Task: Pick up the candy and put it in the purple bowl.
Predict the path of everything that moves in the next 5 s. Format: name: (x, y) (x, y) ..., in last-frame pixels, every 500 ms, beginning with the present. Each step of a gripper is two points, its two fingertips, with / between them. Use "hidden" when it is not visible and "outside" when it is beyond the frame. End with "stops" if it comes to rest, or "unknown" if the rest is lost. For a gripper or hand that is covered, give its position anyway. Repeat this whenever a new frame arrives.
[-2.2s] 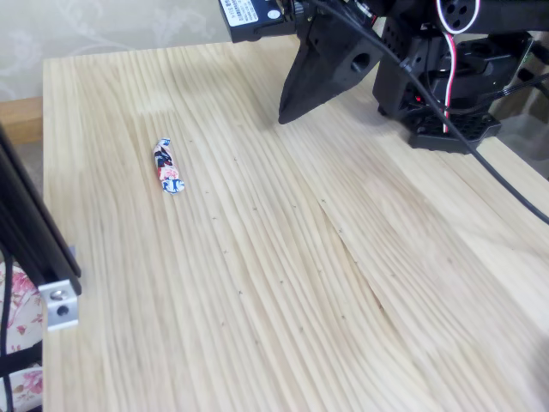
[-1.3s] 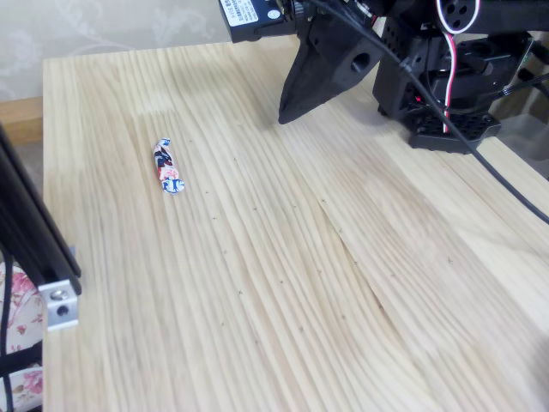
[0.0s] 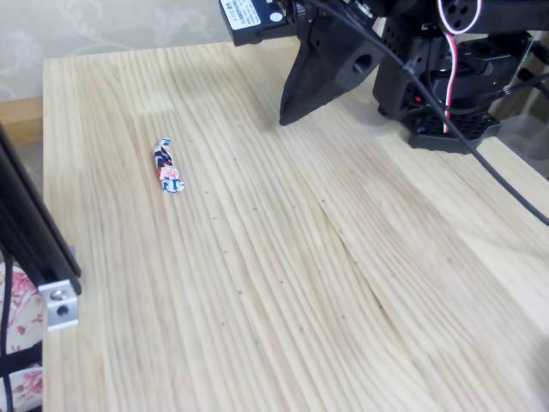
black robot gripper: (282, 124)/(280, 120) (282, 124)/(280, 120) (278, 120)/(277, 116) (259, 97)/(257, 93) (240, 75)/(238, 70) (209, 69)/(207, 64) (160, 89)/(158, 83) (171, 115)/(141, 106) (182, 140)/(125, 128) (188, 159)/(122, 149) (191, 172)/(128, 168)

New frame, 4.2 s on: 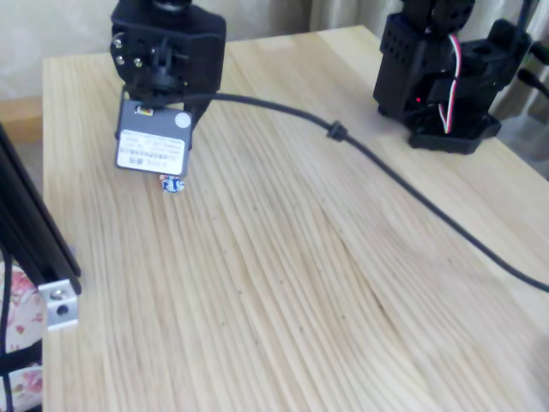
wrapped candy: (167, 166) hidden hidden hidden (168, 167) (197, 130) (226, 94) (256, 57) (444, 77) hidden hidden
black robot gripper: (186, 150)/(118, 137) (189, 164)/(124, 156) (191, 175)/(131, 171) (185, 172)/(145, 169) (178, 169)/(159, 167) (209, 135)/(187, 128) (239, 101)/(215, 89) (269, 67)/(244, 50) (451, 86)/(437, 72) outside outside

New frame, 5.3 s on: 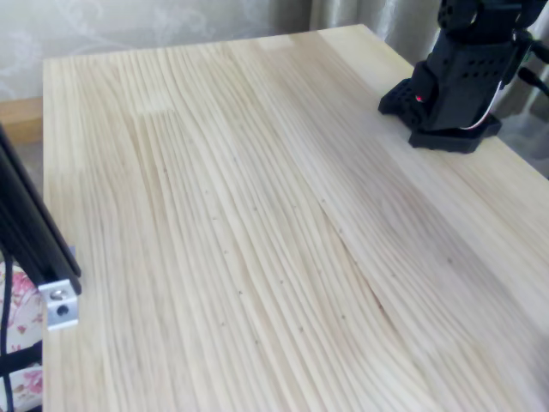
black robot gripper: outside outside outside outside outside outside (379, 177)/(371, 171) (342, 154)/(336, 149) (304, 132)/(301, 127) (275, 115)/(273, 110) (276, 117)/(274, 112)

